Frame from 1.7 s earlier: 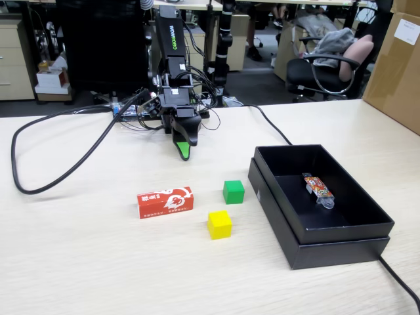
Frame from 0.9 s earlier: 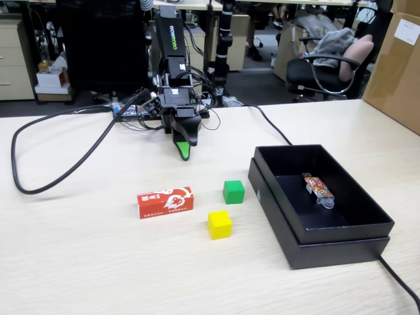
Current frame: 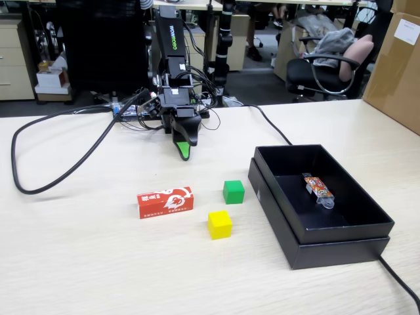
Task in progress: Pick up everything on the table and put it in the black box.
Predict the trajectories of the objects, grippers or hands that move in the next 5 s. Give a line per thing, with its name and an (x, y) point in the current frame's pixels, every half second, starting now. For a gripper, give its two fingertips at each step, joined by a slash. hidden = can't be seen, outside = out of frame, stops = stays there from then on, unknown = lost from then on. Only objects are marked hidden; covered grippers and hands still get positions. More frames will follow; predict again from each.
green cube: (234, 192) (234, 192) (234, 192) (234, 192) (234, 192) (234, 192) (234, 192) (234, 192) (233, 191) (236, 176) (262, 135)
black robot gripper: (186, 159)/(194, 145) (187, 154)/(195, 142) (188, 148)/(197, 140) (191, 135)/(202, 127) (207, 107)/(223, 98) (222, 143)/(241, 152) (221, 162)/(240, 179) (222, 180)/(239, 201) (225, 188)/(237, 202) (230, 180)/(239, 187) (253, 140)/(266, 144)

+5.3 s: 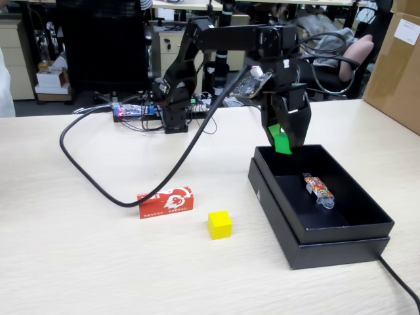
green cube: (285, 142) (282, 156) (281, 170) (280, 184) (280, 191) stops
red and white carton: (165, 202) (165, 202) (165, 202) (165, 202) (167, 198) (172, 188) (177, 178) (270, 125) (289, 135) (290, 160) (291, 176)
black robot gripper: (276, 146)/(292, 150) (272, 156)/(291, 165) (233, 162)/(245, 174) (194, 168)/(200, 184) (174, 175)/(176, 191) (176, 177)/(178, 191) (177, 180)/(179, 190) (262, 127)/(278, 134) (283, 125)/(307, 128) (288, 137)/(320, 135) (261, 152)/(290, 153)

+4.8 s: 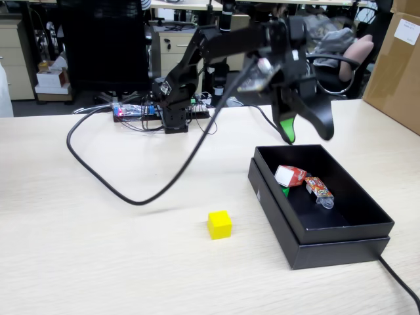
yellow cube: (220, 224) (220, 224) (220, 224) (219, 226) (243, 192) (268, 158) (292, 125) (282, 161) (275, 175) stops
black robot gripper: (291, 144)/(327, 139) (216, 164)/(235, 173) (211, 200)/(228, 221) (212, 226)/(224, 244) (236, 194)/(251, 208) (261, 162)/(277, 172) (285, 130)/(303, 135) (274, 152)/(296, 160) (250, 155)/(278, 165) (212, 160)/(233, 166) (190, 162)/(205, 159)

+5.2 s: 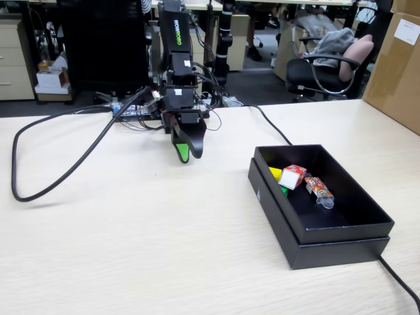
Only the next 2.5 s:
black robot gripper: (184, 163)/(198, 157) (191, 163)/(199, 150) (191, 163)/(198, 148) (190, 162)/(194, 143) stops

